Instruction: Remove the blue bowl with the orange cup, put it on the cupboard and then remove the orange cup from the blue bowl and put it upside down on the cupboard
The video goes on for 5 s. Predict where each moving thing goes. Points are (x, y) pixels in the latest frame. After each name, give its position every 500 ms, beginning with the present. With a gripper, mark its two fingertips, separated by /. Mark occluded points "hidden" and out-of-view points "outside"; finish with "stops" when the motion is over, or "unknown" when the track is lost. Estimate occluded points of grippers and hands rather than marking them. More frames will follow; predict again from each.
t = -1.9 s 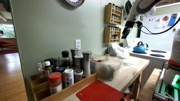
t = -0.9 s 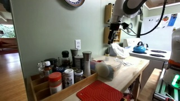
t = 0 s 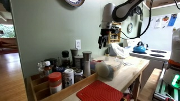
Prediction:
blue bowl: (93, 65) (93, 65) (93, 65) (93, 65) (93, 64) (91, 60) (92, 52) (100, 46) (111, 51) (118, 57) (117, 61)
orange cup: (94, 63) (94, 63) (94, 63) (94, 63) (94, 62) (92, 58) (93, 51) (101, 45) (111, 49) (119, 56) (118, 60)
gripper: (104, 47)/(100, 49) (104, 51)/(97, 53) (102, 57)/(93, 57) (100, 60)/(91, 61) (97, 63)/(93, 63) (95, 62)/(94, 62) (95, 51)/(95, 51) (104, 44)/(104, 44) (116, 48)/(115, 48) (122, 55)/(121, 55) (121, 60)/(121, 60)

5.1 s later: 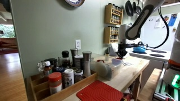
orange cup: (118, 61) (118, 61) (118, 61) (118, 61) (118, 61) (118, 61) (118, 58) (120, 57) (125, 59) (123, 63) (118, 63)
gripper: (121, 60)/(121, 60) (120, 57)/(116, 57) (119, 58)/(112, 58) (118, 60)/(115, 60) (117, 60)/(115, 60) (118, 62)/(115, 62) (114, 59)/(114, 59) (118, 55)/(117, 55) (123, 58)/(123, 58) (120, 63)/(120, 63) (116, 62)/(116, 62)

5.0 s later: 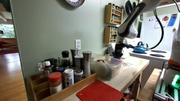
orange cup: (118, 63) (116, 62) (115, 61) (116, 63) (120, 65) (120, 66) stops
gripper: (116, 62)/(116, 62) (115, 61)/(115, 61) (114, 59)/(114, 59) (116, 62)/(115, 62) (117, 64)/(114, 61) (116, 59)/(110, 55) (119, 57)/(112, 55) (124, 59)/(116, 58) (125, 59)/(116, 58) (125, 60)/(116, 59) (128, 63)/(118, 62)

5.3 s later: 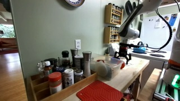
gripper: (127, 64)/(117, 63) (126, 65)/(117, 64) (124, 66)/(117, 65) (125, 64)/(118, 61) (126, 64)/(119, 62) (126, 65)/(119, 62) (124, 64)/(116, 62) (122, 65)/(115, 62) (122, 63)/(113, 60) (123, 58)/(115, 54) (126, 51)/(118, 48)

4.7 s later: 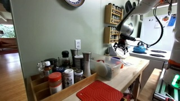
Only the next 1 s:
gripper: (125, 54)/(116, 51) (126, 50)/(119, 47) (122, 50)/(117, 48)

